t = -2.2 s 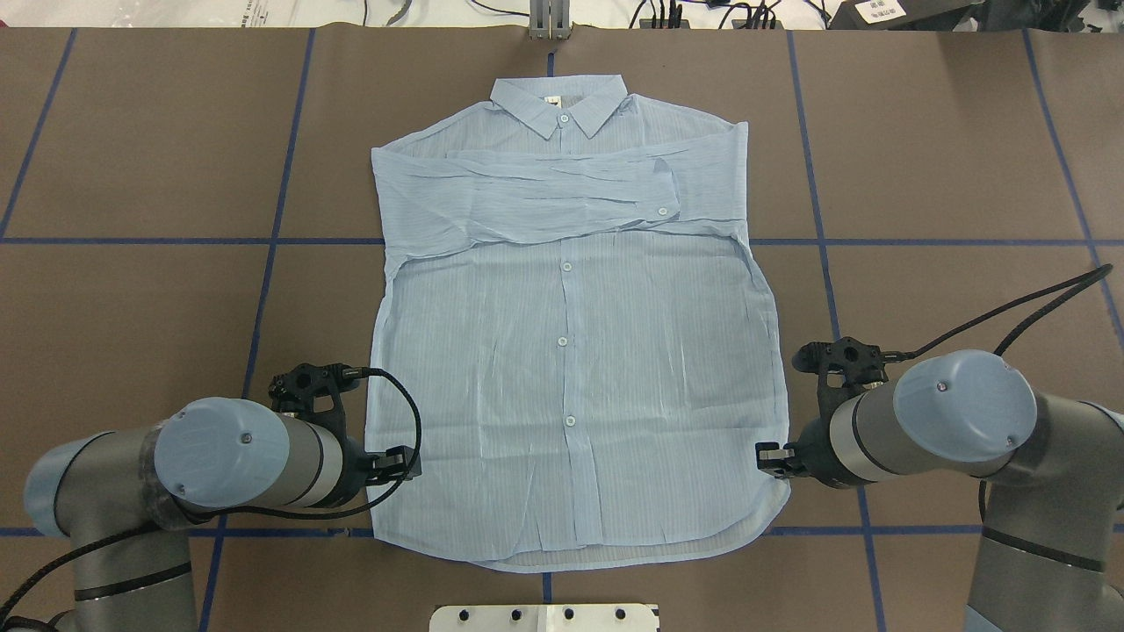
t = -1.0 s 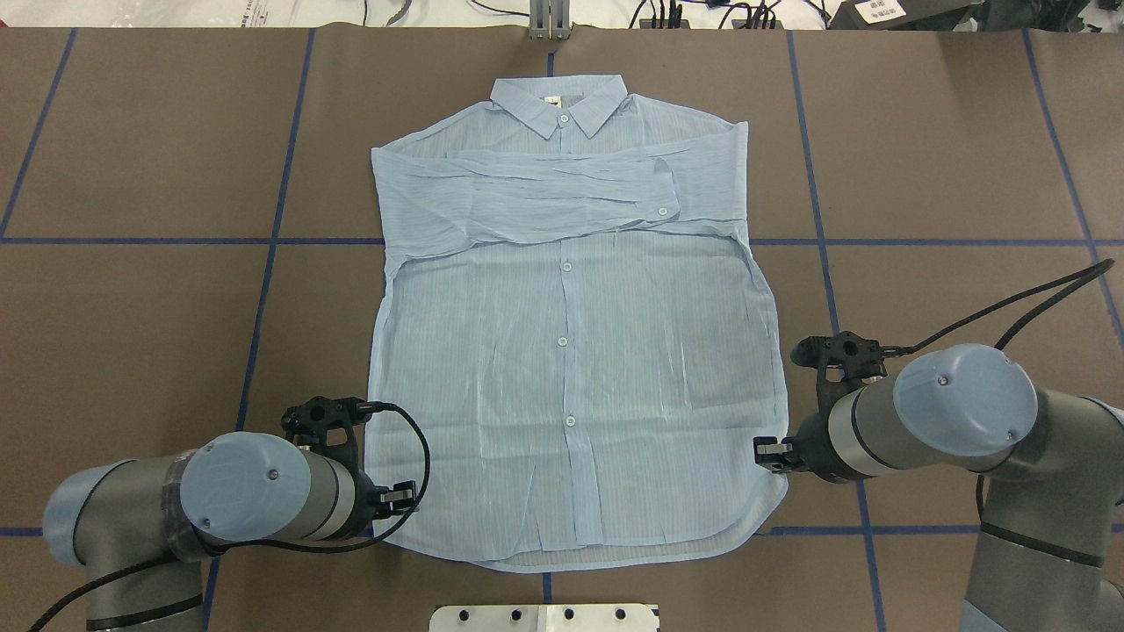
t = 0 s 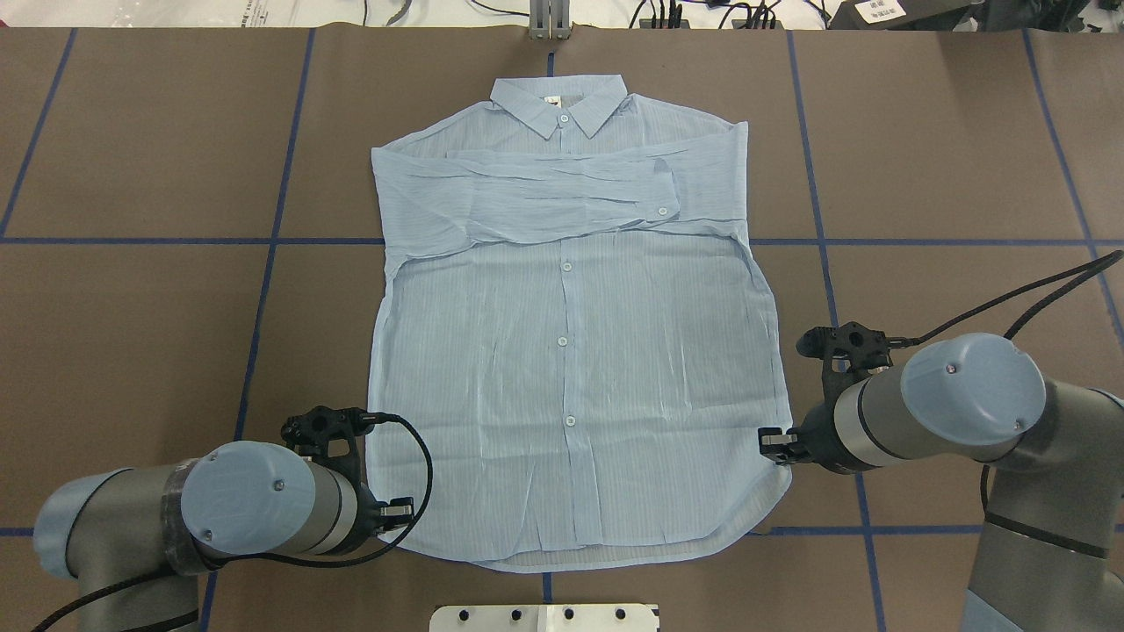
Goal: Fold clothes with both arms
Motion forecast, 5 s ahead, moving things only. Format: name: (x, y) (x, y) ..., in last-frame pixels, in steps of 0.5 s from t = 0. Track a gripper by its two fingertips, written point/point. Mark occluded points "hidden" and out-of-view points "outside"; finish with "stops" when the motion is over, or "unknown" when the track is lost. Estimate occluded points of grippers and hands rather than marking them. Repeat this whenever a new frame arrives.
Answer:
light blue button-up shirt: (571, 334) (571, 332) (571, 308) (572, 272) (569, 257) (569, 230) (569, 212) (568, 204) stops
robot's left gripper: (378, 522)/(384, 521) (382, 521)/(383, 521) (372, 464)/(372, 464) (350, 395)/(351, 395) (359, 362)/(360, 362) (365, 241)/(365, 241) (370, 150)/(370, 150) (371, 127)/(372, 127) (377, 125)/(377, 125) (381, 124)/(391, 119) (358, 133)/(405, 110)
robot's right gripper: (779, 456)/(780, 456) (781, 448)/(781, 448) (790, 384)/(790, 384) (799, 338)/(799, 338) (792, 307)/(793, 307) (780, 211)/(780, 211) (769, 126)/(769, 126) (747, 97)/(747, 97) (744, 102)/(744, 102) (724, 111)/(731, 114) (710, 131)/(757, 147)

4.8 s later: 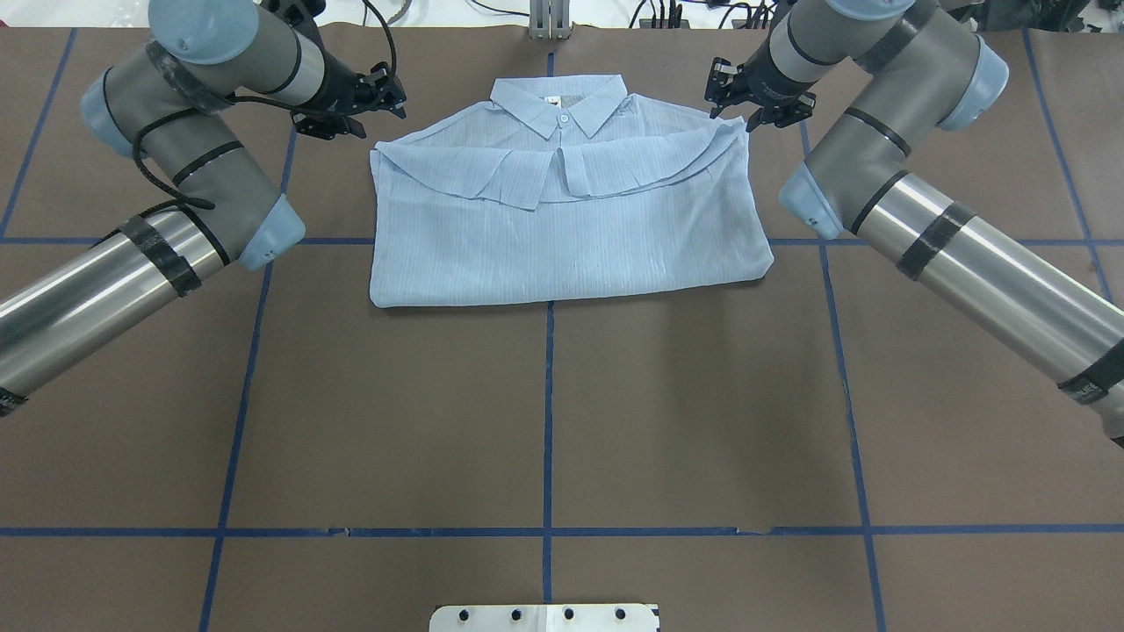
light blue button-up shirt: (567, 200) (567, 200) (567, 200) (567, 200) (570, 203) (587, 223) (634, 300) (680, 377) (710, 427) stops
robot's left gripper: (368, 130)/(399, 115) (352, 136)/(405, 110) (349, 139)/(402, 112) (344, 143)/(396, 117) (342, 146)/(395, 120) (343, 145)/(396, 119) (342, 150)/(395, 124) (348, 165)/(401, 138) (365, 178)/(418, 153) (428, 267)/(482, 238) (461, 335)/(515, 307)
robot's right gripper: (715, 114)/(745, 125) (711, 175)/(765, 190) (735, 219)/(789, 234) (737, 244)/(782, 254) (754, 256)/(755, 256) (800, 309)/(800, 309) (842, 468)/(842, 468) (836, 630)/(837, 630) outside (751, 470)/(816, 473) (761, 411)/(827, 420)

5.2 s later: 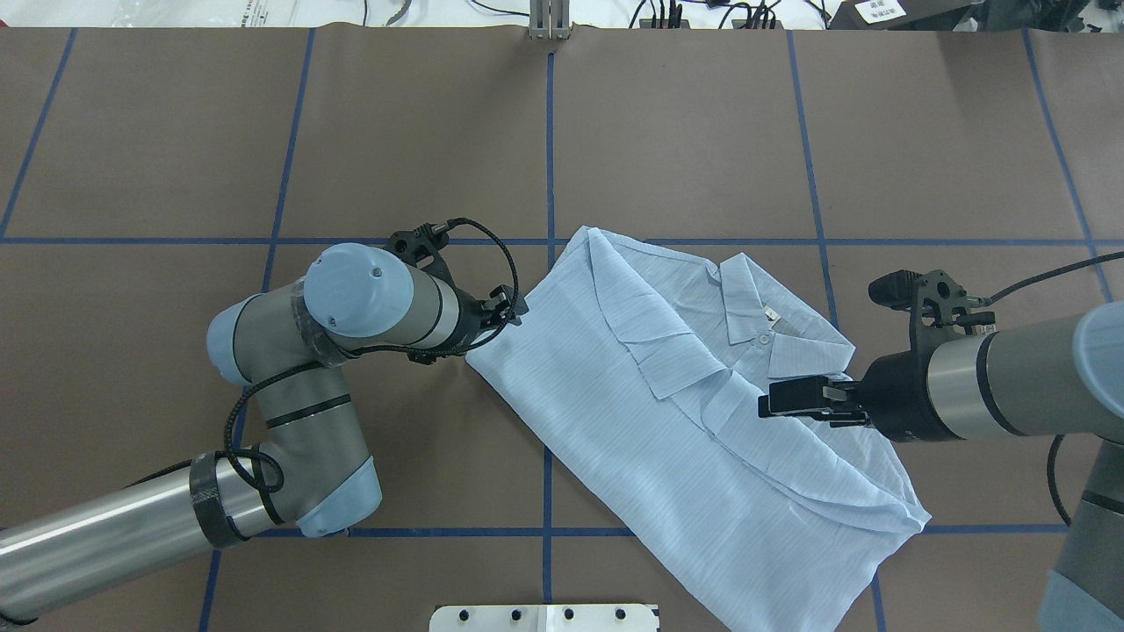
light blue button-up shirt: (711, 428) (711, 428) (711, 428) (711, 428) (711, 428) (711, 428) (711, 428) (711, 428) (711, 428) (671, 405) (632, 369)
robot's left gripper: (462, 345)/(515, 317) (467, 365)/(516, 341) (476, 368)/(514, 349) (499, 370)/(499, 369) (475, 380)/(505, 366) (461, 384)/(509, 363) (474, 380)/(500, 368) (480, 378)/(501, 368) (496, 367)/(496, 367) (464, 303)/(464, 303) (464, 205)/(464, 205)
robot's right gripper: (761, 408)/(827, 417) (763, 400)/(828, 410) (765, 398)/(830, 408) (767, 394)/(833, 404) (767, 392)/(833, 403) (762, 389)/(827, 400) (762, 388)/(827, 399) (765, 384)/(829, 395) (767, 380)/(832, 392) (770, 374)/(834, 386) (770, 369)/(835, 381)

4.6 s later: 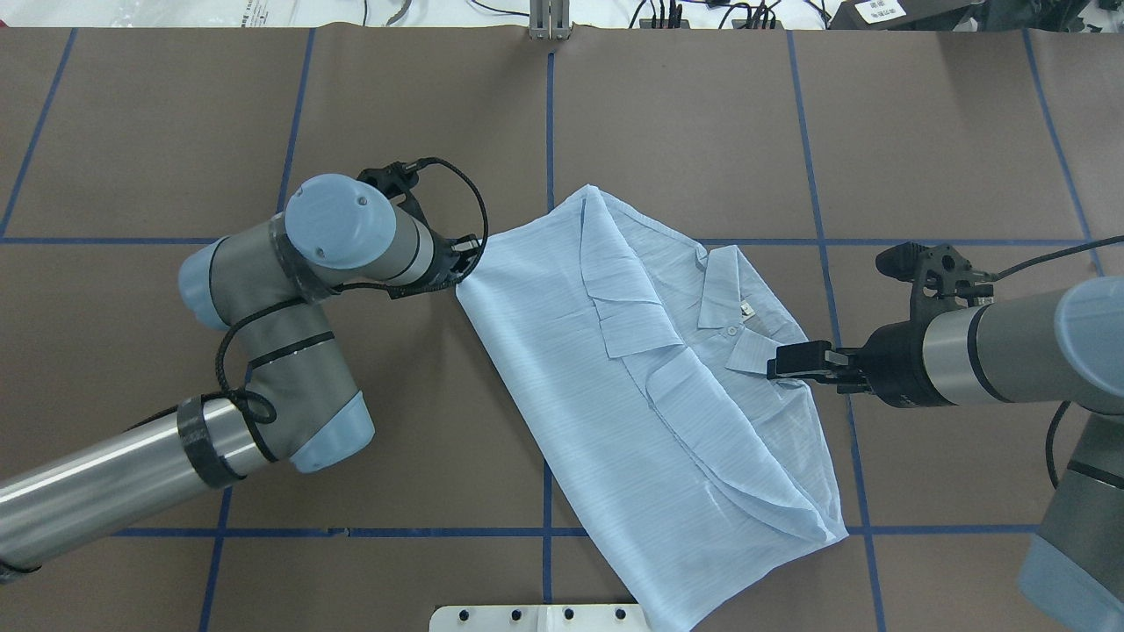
light blue button-up shirt: (657, 397) (623, 358) (599, 331) (594, 323) stops
robot's left gripper: (457, 279)/(457, 279) (470, 182)/(470, 182) (485, 132)/(485, 132) (465, 124)/(492, 114) (389, 132)/(443, 116) (312, 159)/(370, 148) (280, 176)/(340, 165) (276, 181)/(335, 170) (275, 184)/(335, 173) (280, 186)/(339, 175) (287, 188)/(346, 177)
robot's right gripper: (770, 371)/(835, 383) (770, 369)/(834, 381) (768, 367)/(832, 379) (765, 363)/(829, 375) (720, 362)/(785, 372) (639, 395)/(710, 394) (602, 443)/(671, 428) (604, 467)/(667, 442) (611, 468)/(674, 441) (627, 454)/(689, 426) (651, 449)/(713, 421)

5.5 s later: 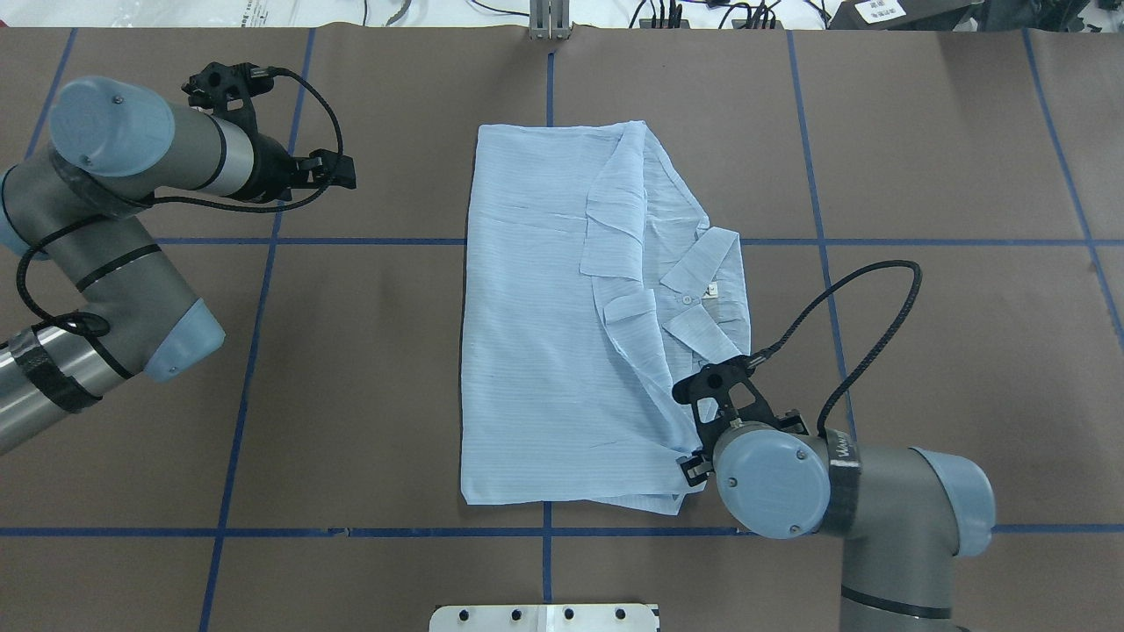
robot's left gripper: (293, 192)/(351, 182) (295, 194)/(354, 183) (295, 194)/(354, 184) (295, 194)/(353, 184) (295, 195)/(353, 185) (296, 194)/(354, 184) (301, 192)/(359, 181) (313, 196)/(372, 185) (329, 207)/(387, 195) (337, 214)/(395, 201) (394, 285)/(452, 262)
robot's right gripper: (701, 453)/(764, 426) (736, 449)/(801, 422) (667, 395)/(731, 367) (615, 360)/(675, 332) (618, 367)/(675, 338) (624, 372)/(681, 343) (640, 363)/(696, 333) (691, 337)/(747, 306) (769, 324)/(829, 293) (756, 298)/(817, 266) (733, 324)/(800, 303)

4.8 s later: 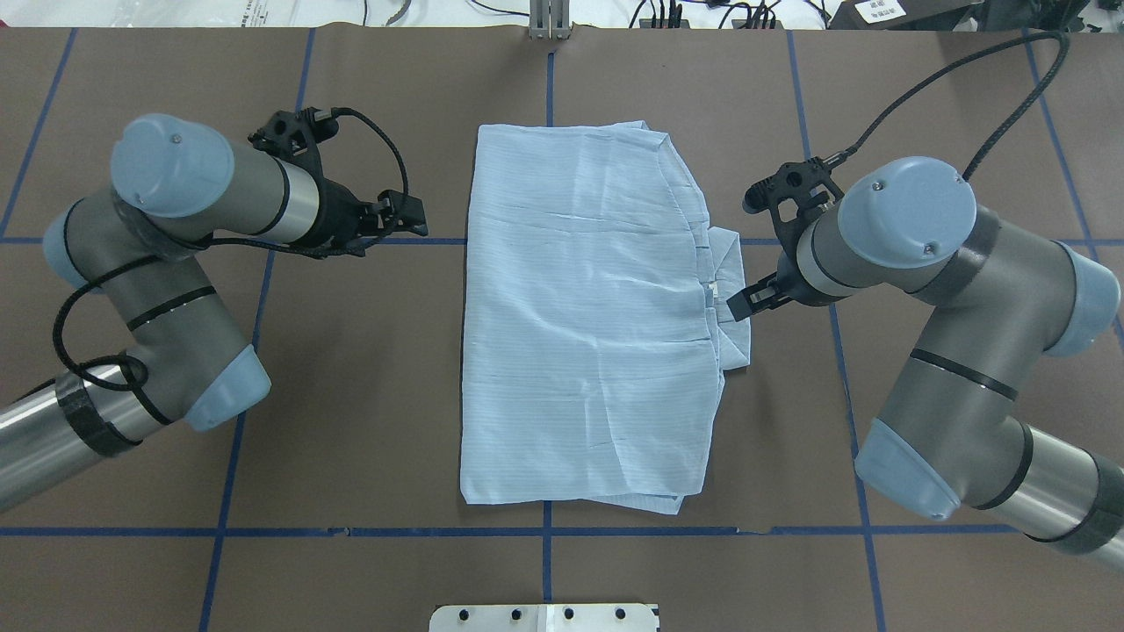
robot's left gripper: (364, 245)/(421, 227) (423, 350)/(485, 324) (451, 446)/(514, 422) (450, 477)/(512, 455) (454, 483)/(506, 465) (456, 485)/(508, 467) (460, 488)/(510, 471) (461, 492)/(511, 475) (469, 491)/(506, 478) (476, 489)/(502, 480) (480, 487)/(498, 481)
robot's right gripper: (746, 307)/(810, 278) (723, 357)/(792, 342) (716, 399)/(787, 390) (708, 405)/(778, 400) stops

